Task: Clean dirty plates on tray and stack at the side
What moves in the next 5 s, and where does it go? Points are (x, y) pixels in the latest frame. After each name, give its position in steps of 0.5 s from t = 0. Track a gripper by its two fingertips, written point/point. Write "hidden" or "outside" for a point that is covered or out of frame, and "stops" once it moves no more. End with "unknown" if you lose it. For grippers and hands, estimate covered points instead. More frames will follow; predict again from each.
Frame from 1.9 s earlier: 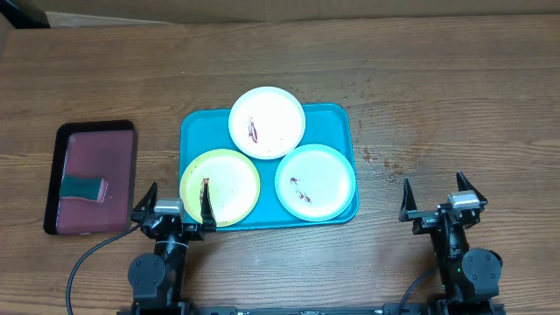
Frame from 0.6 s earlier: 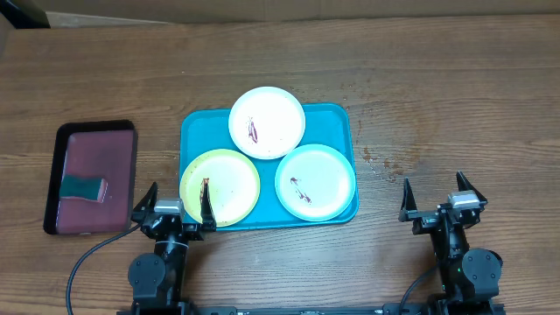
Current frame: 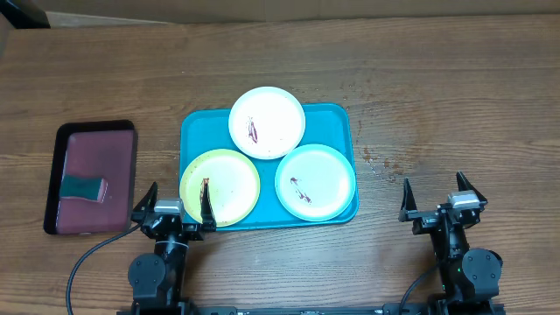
robot's left gripper: (157, 183)/(205, 185) (157, 183)/(205, 185) (174, 170)/(224, 193) (146, 156)/(207, 174) (136, 119)/(190, 126) (81, 162)/(116, 128) (78, 194)/(91, 151) (96, 197)/(104, 168) (91, 208)/(103, 170) (79, 209)/(93, 172) (80, 209)/(92, 178)

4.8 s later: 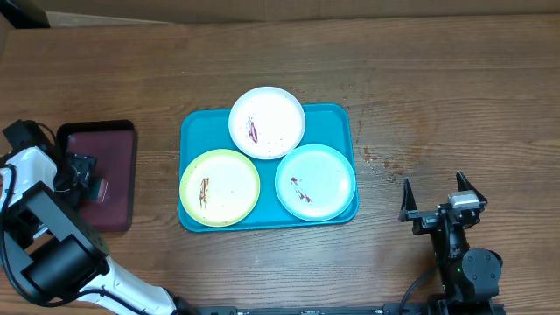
green and pink sponge: (83, 188) (86, 189) (87, 191) (86, 195) (87, 194) (88, 192) (87, 192) (87, 193) (95, 184) (103, 174) (97, 159)
robot's left gripper: (77, 208)/(89, 174) (87, 199)/(90, 190) (77, 214)/(91, 177) (78, 198)/(78, 198) (90, 215)/(104, 178) (95, 202)/(101, 186) (77, 212)/(93, 175) (86, 198)/(86, 198) (55, 176)/(56, 175) (91, 167)/(91, 166) (87, 156)/(88, 155)

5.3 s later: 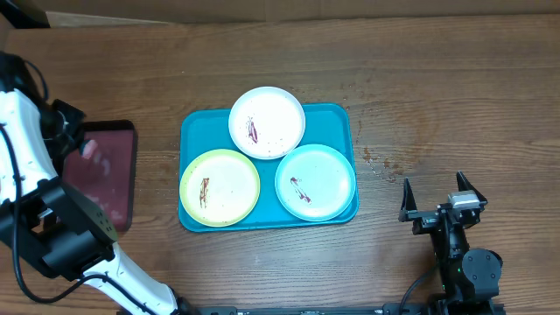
green and pink sponge: (81, 145) (104, 168) (80, 146) (74, 146) (76, 153) (121, 163) (173, 134) (214, 166) (225, 186) stops
robot's left gripper: (82, 144)/(82, 144) (104, 168)/(105, 167) (80, 146)/(81, 145) (92, 168)/(92, 167) (73, 153)/(73, 153) (88, 150)/(88, 149) (171, 123)/(171, 123) (225, 169)/(226, 168) (216, 188)/(234, 183) (196, 143)/(222, 136) (166, 113)/(214, 101)

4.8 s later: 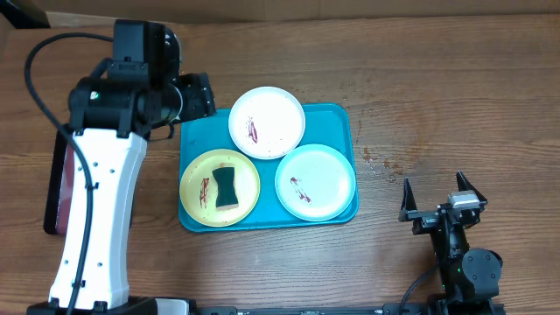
robot's left gripper: (176, 106)/(211, 97) (167, 126)/(214, 114) (175, 128)/(221, 115) (176, 125)/(222, 113) (176, 124)/(222, 111) (176, 120)/(222, 107) (144, 132)/(181, 110) (148, 143)/(186, 122) (161, 148)/(197, 131) (168, 157)/(207, 142) (177, 176)/(212, 162)
robot's right gripper: (406, 180)/(456, 173) (407, 175)/(458, 166) (385, 206)/(431, 171) (376, 158)/(416, 139) (323, 128)/(340, 109) (283, 131)/(320, 124) (258, 141)/(277, 138) (252, 170)/(267, 170) (257, 177)/(269, 177) (258, 178)/(266, 178) (258, 181)/(262, 181)

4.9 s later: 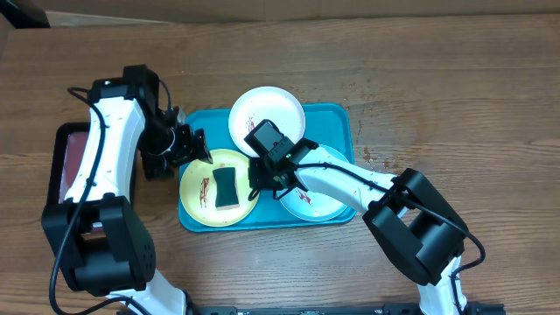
green and pink sponge: (226, 187) (225, 186) (225, 186) (226, 186) (227, 186) (214, 188) (193, 186) (214, 175) (220, 164) (190, 158) (142, 158)
yellow plate: (220, 187) (219, 186) (219, 185) (219, 184) (219, 184) (219, 184) (219, 184) (221, 181) (222, 181) (221, 184) (211, 172)
robot's left gripper: (176, 174)/(211, 161) (195, 178)/(219, 170) (211, 180)/(234, 175) (217, 181)/(231, 178) (219, 186)/(232, 183) (211, 186)/(211, 186) (181, 183)/(182, 183) (223, 143)/(224, 143) (221, 172)/(221, 172) (172, 181)/(172, 181) (121, 136)/(121, 136)
robot's right gripper: (258, 181)/(262, 181) (260, 180)/(260, 180) (260, 180)/(260, 180) (260, 180)/(260, 180) (260, 179)/(260, 179) (260, 179)/(260, 179) (261, 180)/(261, 180) (264, 177)/(264, 177) (263, 176)/(263, 176) (258, 179)/(258, 179) (243, 161)/(243, 161)

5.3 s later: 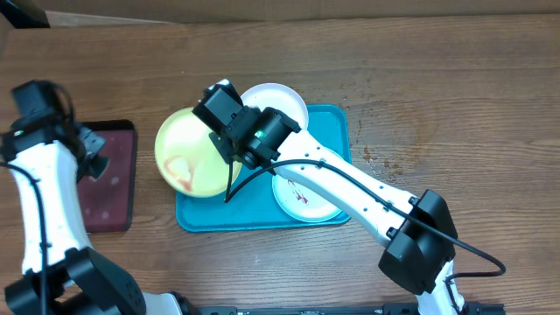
green and pink sponge: (95, 164) (99, 180) (96, 182) (97, 183) (97, 183) (97, 183) (99, 181) (101, 179) (102, 177) (105, 172) (121, 161)
yellow plate: (198, 152) (213, 137) (205, 128) (258, 104) (329, 93) (425, 101) (423, 106) (422, 110) stops
white plate: (270, 119) (270, 119) (270, 119) (270, 119) (270, 119) (270, 119) (270, 119) (270, 119) (265, 123) (240, 146) (223, 175)
robot's left gripper: (83, 163)/(83, 163) (90, 177)/(90, 177) (87, 178)/(87, 178) (87, 179)/(87, 178) (87, 179)/(88, 179) (87, 179)/(87, 178) (90, 176)/(90, 175) (92, 174)/(92, 174) (92, 174)/(92, 174) (93, 173)/(93, 173) (112, 156)/(112, 156)
robot's right gripper: (238, 128)/(238, 128) (231, 117)/(231, 117) (213, 111)/(213, 111) (263, 96)/(263, 96) (414, 76)/(414, 76) (458, 118)/(460, 120) (386, 99)/(410, 113) (294, 103)/(326, 100) (300, 117)/(312, 116) (279, 132)/(279, 132) (261, 167)/(261, 167)

